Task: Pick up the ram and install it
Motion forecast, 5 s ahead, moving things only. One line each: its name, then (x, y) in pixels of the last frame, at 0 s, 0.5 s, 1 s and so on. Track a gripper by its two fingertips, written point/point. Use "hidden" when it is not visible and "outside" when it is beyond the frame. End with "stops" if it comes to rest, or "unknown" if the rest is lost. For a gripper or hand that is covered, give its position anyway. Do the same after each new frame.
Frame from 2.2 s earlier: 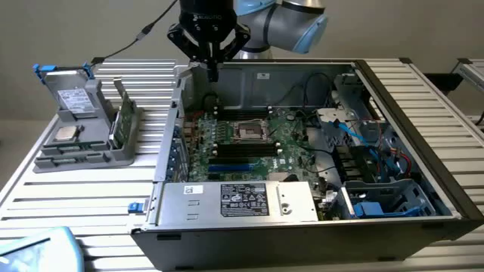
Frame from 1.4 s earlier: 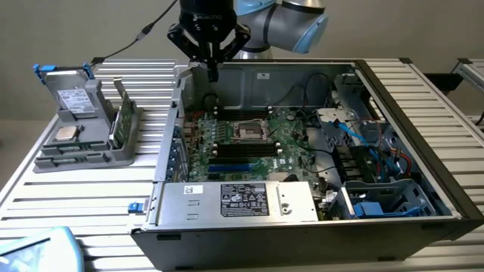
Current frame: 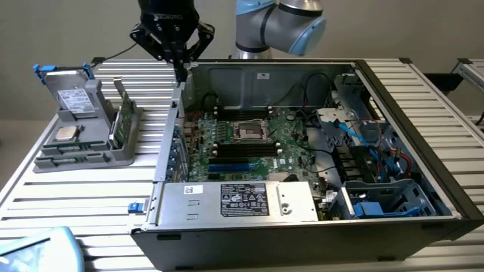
gripper: (186, 78)/(185, 78) (173, 78)/(173, 78) (161, 78)/(160, 78) (148, 77)/(147, 77) (134, 77)/(134, 77) (120, 77)/(120, 77) (107, 77)/(107, 77) (93, 77)/(93, 77) (80, 77)/(79, 77) (66, 77)/(66, 77) (52, 77)/(52, 77)

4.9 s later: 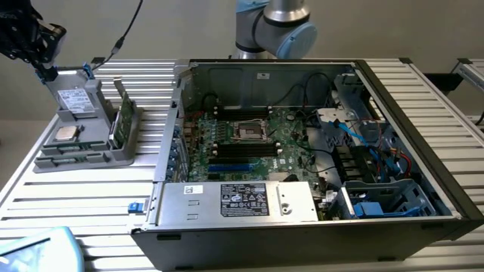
gripper: (55, 77)/(55, 77) (43, 77)/(43, 77) (43, 77)/(42, 77) (43, 77)/(42, 77) (43, 77)/(42, 77) (42, 77)/(42, 77) (41, 77)/(41, 77) (40, 78)/(40, 78) stops

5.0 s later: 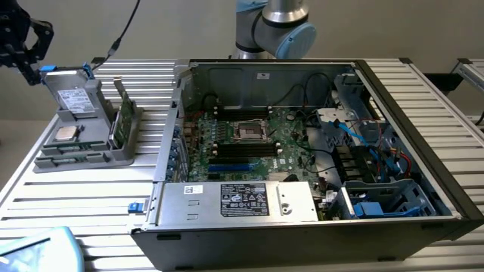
gripper: (38, 80)/(38, 80) (38, 81)/(37, 81) (37, 82)/(37, 82) (37, 83)/(36, 83) (36, 84)/(36, 84) (35, 84)/(35, 85) (35, 86)/(35, 86) (35, 87)/(35, 87) (35, 89)/(35, 89) (35, 91)/(35, 91) (36, 93)/(36, 93)

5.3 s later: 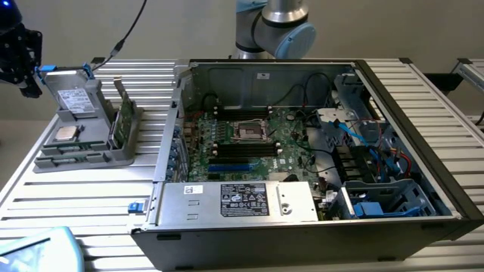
gripper: (36, 94)/(36, 94) (36, 95)/(36, 95) (37, 96)/(37, 96) (40, 96)/(39, 96) (40, 96)/(39, 96) (42, 94)/(38, 100) (45, 98)/(40, 105) (47, 101)/(43, 109) (50, 105)/(46, 112) (53, 108)/(48, 116) (55, 109)/(51, 117)

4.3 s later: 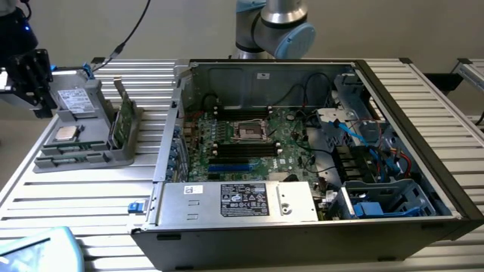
gripper: (52, 107)/(47, 115) (54, 109)/(50, 116) (53, 112)/(49, 119) (53, 116)/(49, 123) (54, 120)/(50, 128) (56, 124)/(53, 132) (61, 126)/(57, 134) (64, 128)/(61, 135) (65, 129)/(63, 137) (67, 132)/(64, 140) (68, 136)/(66, 144)

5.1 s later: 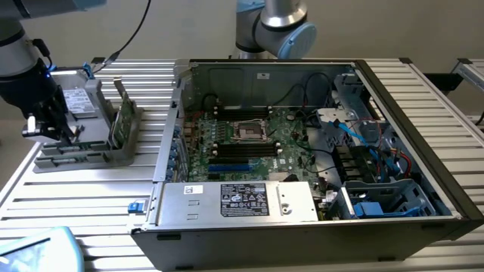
gripper: (69, 136)/(66, 144) (70, 139)/(68, 147) (71, 142)/(69, 150) (72, 145)/(70, 153) (73, 149)/(71, 157) (74, 151)/(73, 159) (77, 150)/(75, 158) (78, 152)/(77, 160) stops

